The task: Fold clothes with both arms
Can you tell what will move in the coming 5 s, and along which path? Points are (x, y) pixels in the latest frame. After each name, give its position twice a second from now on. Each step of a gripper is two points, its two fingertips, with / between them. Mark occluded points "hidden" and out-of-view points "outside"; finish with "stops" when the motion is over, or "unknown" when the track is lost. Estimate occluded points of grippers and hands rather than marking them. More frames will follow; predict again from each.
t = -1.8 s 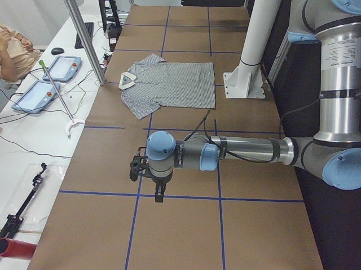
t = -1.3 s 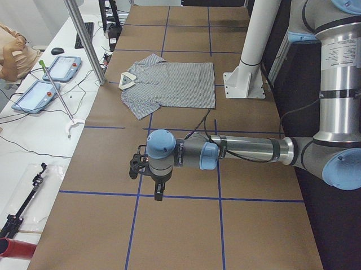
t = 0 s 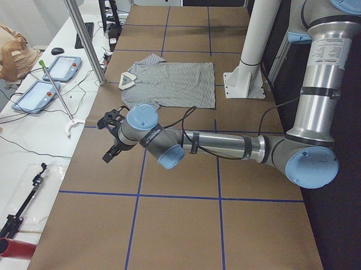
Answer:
robot's left gripper: (109, 159)/(124, 145) (117, 145)/(133, 133) (124, 133)/(135, 121) (129, 127)/(137, 117) stops
robot's right gripper: (167, 3)/outside (161, 10)/(159, 6) (153, 28)/(154, 24) (149, 46)/(151, 43) (152, 52)/(153, 49) (153, 55)/(154, 51) (154, 56)/(155, 53) (154, 56)/(155, 53) (154, 56)/(154, 54) (153, 54)/(153, 54) (150, 56)/(150, 56)

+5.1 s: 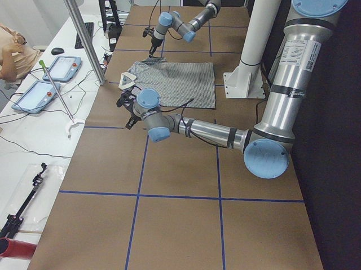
robot's left gripper: (130, 126)/(139, 114) (130, 126)/(139, 114) (130, 126)/(140, 113) (132, 121)/(139, 109) (134, 116)/(136, 108) (134, 118)/(136, 111) (136, 120)/(138, 114) (138, 120)/(140, 114) (138, 120)/(140, 115) (139, 112)/(139, 112) (141, 95)/(141, 95)
robot's right gripper: (150, 57)/(150, 57) (150, 68)/(150, 67) (149, 71)/(151, 67) (145, 56)/(146, 49) (147, 37)/(147, 32) (149, 33)/(148, 29) stops

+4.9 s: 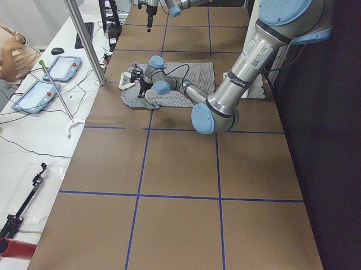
robot's left gripper: (140, 97)/(140, 97) (145, 89)/(145, 88) (145, 88)/(146, 85) (150, 87)/(152, 77) (169, 87)/(172, 76) (196, 96)/(196, 84) (212, 106)/(211, 98) (213, 108)/(212, 101) (214, 109)/(213, 103) (214, 106)/(213, 106) (213, 104)/(213, 103)
robot's right gripper: (149, 33)/(148, 29) (149, 33)/(149, 29) (149, 33)/(148, 29) (156, 41)/(157, 37) (184, 50)/(185, 46) (199, 56)/(201, 52) (200, 56)/(202, 52) (199, 56)/(202, 52) (199, 56)/(201, 52) (200, 56)/(202, 53) (205, 61)/(207, 57)

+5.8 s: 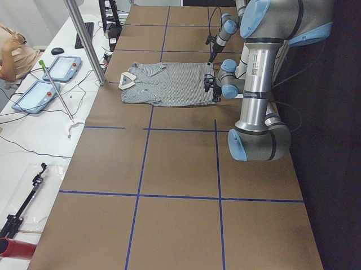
striped polo shirt: (168, 84) (168, 84) (168, 84) (169, 83) (172, 80) (174, 77) (169, 81) (165, 84) (164, 84) stops
robot's left gripper: (213, 101)/(213, 101) (214, 101)/(214, 101) (214, 101)/(214, 101) (213, 100)/(213, 99) (217, 87)/(217, 86) (218, 63)/(218, 63) (191, 69)/(191, 69) (163, 79)/(163, 79) (147, 91)/(147, 91) (142, 98)/(142, 98) (143, 102)/(145, 99)
robot's right gripper: (208, 65)/(210, 61) (209, 65)/(210, 62) (209, 65)/(210, 64) (209, 63)/(209, 63) (209, 48)/(209, 48) (212, 30)/(212, 29) (193, 31)/(193, 31) (168, 38)/(168, 38) (151, 51)/(151, 51) (148, 56)/(148, 56) (147, 59)/(149, 56)

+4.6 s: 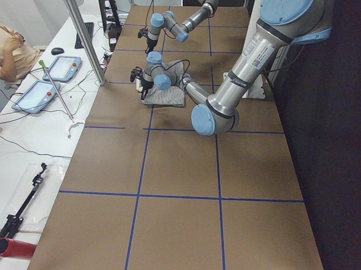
striped polo shirt: (162, 83) (162, 83) (162, 83) (162, 83) (162, 83) (162, 83) (162, 83) (157, 89) (151, 96) (146, 101) (146, 102)
robot's left gripper: (143, 99)/(143, 99) (144, 102)/(146, 97) (153, 102)/(157, 92) (174, 105)/(175, 96) (182, 106)/(182, 102) (183, 106)/(183, 103) (184, 105)/(184, 104) (167, 110)/(167, 110) (133, 118)/(133, 118) (114, 124)/(115, 123) (111, 127)/(117, 120)
robot's right gripper: (148, 57)/(148, 57) (146, 57)/(148, 53) (149, 47)/(150, 40) (151, 44)/(151, 37) (150, 43)/(151, 37) (151, 43)/(151, 37) (151, 43)/(151, 37) (151, 43)/(151, 37) (151, 44)/(151, 38) (151, 47)/(153, 41) (149, 59)/(154, 54)

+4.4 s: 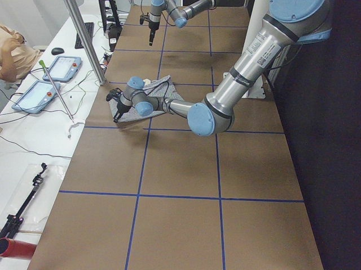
striped polo shirt: (146, 101) (146, 101) (147, 102) (147, 102) (147, 102) (147, 102) (150, 99) (156, 93) (162, 87) stops
robot's left gripper: (116, 122)/(116, 122) (112, 127)/(116, 121) (111, 126)/(118, 118) (111, 127)/(119, 118) (111, 127)/(119, 118) (111, 126)/(119, 118) (111, 124)/(119, 116) (112, 123)/(119, 115) stops
robot's right gripper: (151, 46)/(152, 40) (150, 55)/(154, 50) (143, 71)/(149, 69) (143, 79)/(148, 77) (144, 81)/(148, 79) (145, 81)/(145, 80) (151, 75)/(152, 75) (168, 68)/(168, 68) (173, 67)/(174, 67) (174, 68)/(176, 62) (183, 74)/(183, 65)

